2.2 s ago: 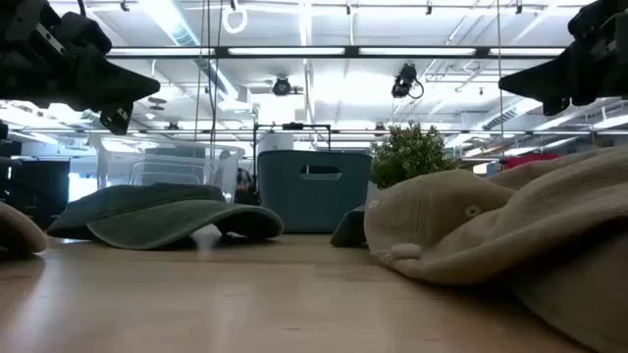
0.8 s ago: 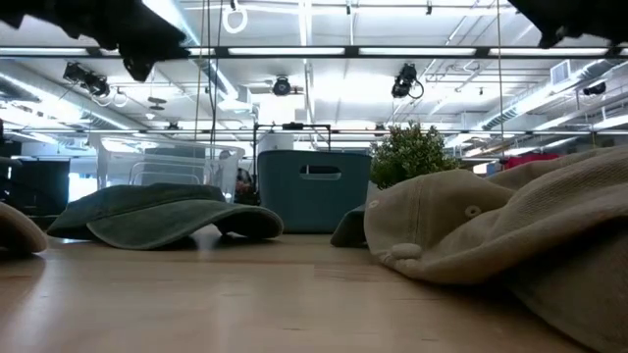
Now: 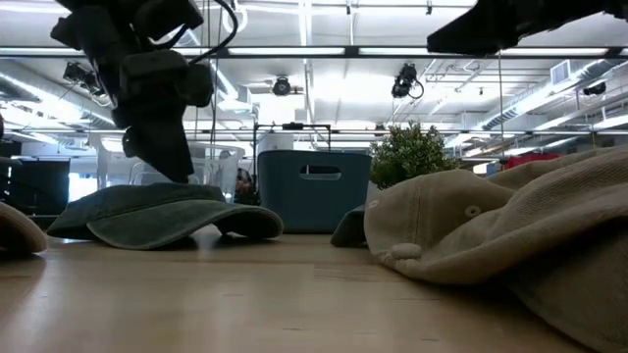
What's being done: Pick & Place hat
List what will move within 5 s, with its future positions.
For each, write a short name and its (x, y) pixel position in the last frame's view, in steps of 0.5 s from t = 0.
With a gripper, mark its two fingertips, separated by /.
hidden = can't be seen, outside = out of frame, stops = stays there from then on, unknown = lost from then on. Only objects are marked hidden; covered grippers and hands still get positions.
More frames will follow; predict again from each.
dark green visor: (165, 215) (165, 216) (175, 136) (186, 95) (157, 123) (165, 144) (175, 159) (172, 174) (173, 184) stops
robot's left gripper: (185, 184)/(189, 175) (175, 213)/(178, 208) (197, 126)/(197, 126) (205, 67)/(205, 67) (172, 111)/(173, 112) (178, 131)/(178, 131) (188, 155)/(189, 155) (181, 157)/(190, 160) (204, 111)/(213, 111) (239, 104)/(245, 100) (254, 99)/(259, 93)
robot's right gripper: (426, 43)/(426, 49) (423, 52)/(423, 59) (423, 53)/(424, 61) (424, 54)/(424, 62) (423, 54)/(424, 62) (423, 54)/(424, 62) (424, 54)/(424, 62) (424, 54)/(424, 62) (424, 54)/(424, 62) (429, 62)/(423, 73) (420, 189)/(420, 186)

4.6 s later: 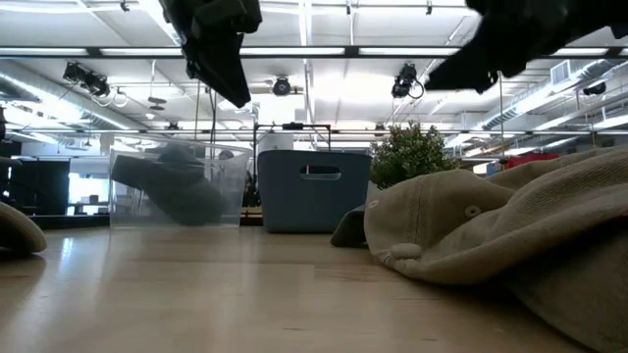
dark green hat: (417, 220) (415, 218) (400, 193) (356, 114) (345, 111) (340, 123) (299, 105) (216, 74) (173, 68) (170, 83) (175, 110)
robot's left gripper: (243, 106)/(248, 101) (256, 98)/(261, 92) (261, 95)/(268, 88) (294, 65)/(301, 54) (317, 98)/(324, 90) (307, 122)/(312, 119) (287, 134)/(287, 133) (224, 41)/(224, 41) (196, 56)/(196, 57) (190, 79)/(189, 79) (203, 94)/(202, 94)
robot's right gripper: (428, 81)/(423, 90) (421, 205)/(421, 200) (402, 190)/(403, 190) (353, 100)/(353, 101) (352, 117)/(352, 118) (350, 114)/(350, 114) (350, 108)/(354, 115) (353, 107)/(357, 116) (352, 106)/(356, 115) (350, 103)/(354, 112) (347, 100)/(352, 109)

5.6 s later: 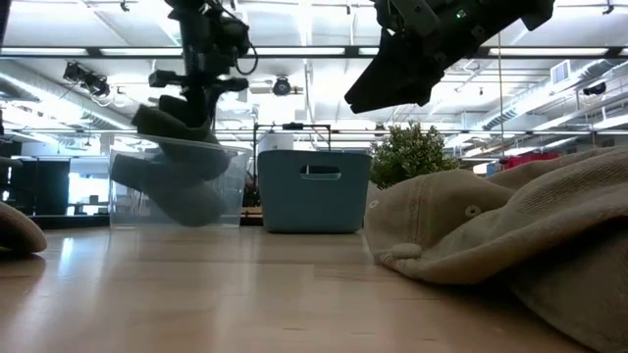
tan baseball cap: (545, 240) (545, 240) (545, 240) (545, 240) (545, 240) (545, 240) (545, 240) (545, 240) (545, 240) (505, 239) (372, 233)
robot's left gripper: (208, 126)/(206, 126) (211, 136)/(209, 136) (214, 137)/(207, 136) (238, 89)/(239, 86) (263, 35)/(259, 27) (253, 81)/(251, 75) (248, 109)/(247, 104) (248, 109)/(248, 103) stops
robot's right gripper: (346, 100)/(352, 109) (346, 101)/(351, 109) (346, 101)/(351, 109) (346, 101)/(351, 109) (368, 100)/(369, 107) (422, 75)/(415, 85) (562, 111)/(531, 128) outside outside outside (452, 78)/(452, 78)

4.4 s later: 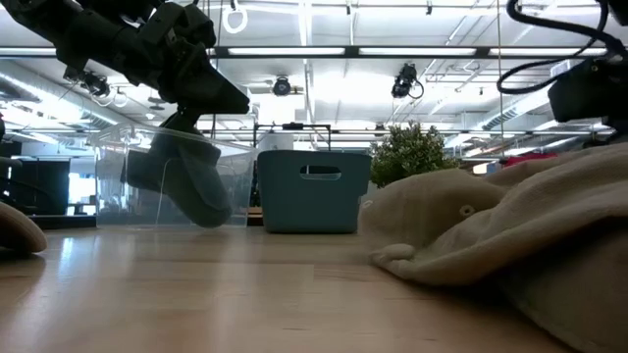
dark green hat: hidden (510, 137) (437, 138) (363, 139) (302, 139) (295, 134) (291, 129) (292, 114) (294, 37) (236, 48) (234, 32)
tan baseball cap: (536, 240) (383, 233) (330, 233) (278, 233) (235, 232) (230, 231) (226, 229) stops
robot's left gripper: (248, 109)/(248, 103) (249, 108)/(248, 102) (264, 63)/(263, 57) (274, 80)/(268, 69) (286, 72)/(282, 58) (288, 112)/(284, 99) (287, 118)/(285, 112) (283, 114)/(282, 112) outside (197, 18)/(198, 18) (216, 13)/(217, 11)
robot's right gripper: outside (472, 84)/(471, 85) (359, 74)/(359, 74) (301, 111)/(301, 111) (303, 126)/(302, 126) (285, 96)/(285, 96) (275, 74)/(275, 74) (291, 82)/(291, 81) outside/(334, 0) (349, 19)/(344, 22) (345, 14)/(339, 16)

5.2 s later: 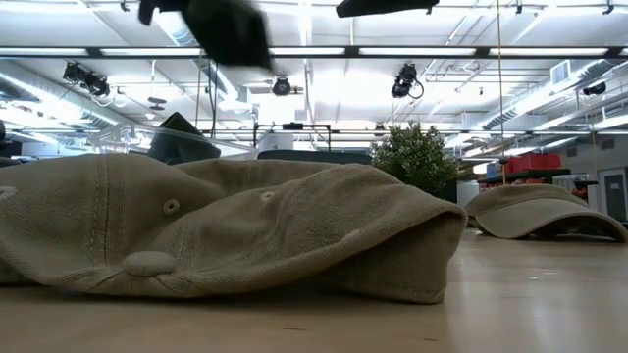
dark green hat: (185, 155) (186, 155) (188, 161) (184, 162) (185, 169) (183, 170) stops
dark green hat: (226, 29) (201, 98) (194, 111) (190, 109) (197, 126) (189, 132) (193, 132) (197, 131) (194, 135) (186, 144) (186, 143)
robot's left gripper: (208, 11)/(209, 9) (188, 77)/(189, 77) (184, 92)/(185, 91) (180, 88)/(179, 88) (191, 90)/(190, 90) (183, 105)/(181, 103) (186, 114)/(184, 112) (195, 81)/(196, 75) (219, 110)/(219, 110) (177, 171)/(177, 171) (199, 124)/(199, 124)
robot's right gripper: (343, 12)/(338, 13) (344, 11)/(338, 12) (345, 9)/(338, 11) (345, 9)/(338, 11) (345, 9)/(338, 12) (345, 9)/(338, 12) (345, 9)/(338, 12) (348, 13)/(340, 15) (351, 20)/(343, 22) stops

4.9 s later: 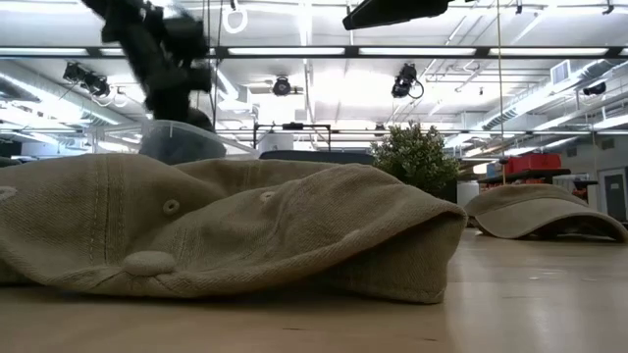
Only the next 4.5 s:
dark green hat: (181, 174) (178, 174) (169, 175) stops
dark green hat: (186, 143) (184, 144) (172, 151) (167, 148) (170, 143) stops
tan visor: (542, 213) (542, 213) (542, 213) (542, 213) (542, 213) (542, 213) (542, 213) (542, 213) (544, 215) (522, 195)
robot's left gripper: (191, 148)/(191, 148) (197, 115)/(197, 115) (160, 180)/(160, 180) (172, 154)/(172, 154) (211, 107)/(211, 107) (245, 96)/(245, 96) (256, 135)/(256, 135) (262, 133)/(262, 132) stops
robot's right gripper: (353, 23)/(345, 26) (354, 24)/(345, 26) (354, 24)/(345, 26) (354, 24)/(345, 26) (371, 55)/(363, 57) (419, 128)/(416, 123) (466, 162)/(467, 160) (491, 187)/(495, 185) (500, 214)/(504, 212) (495, 189)/(495, 189)

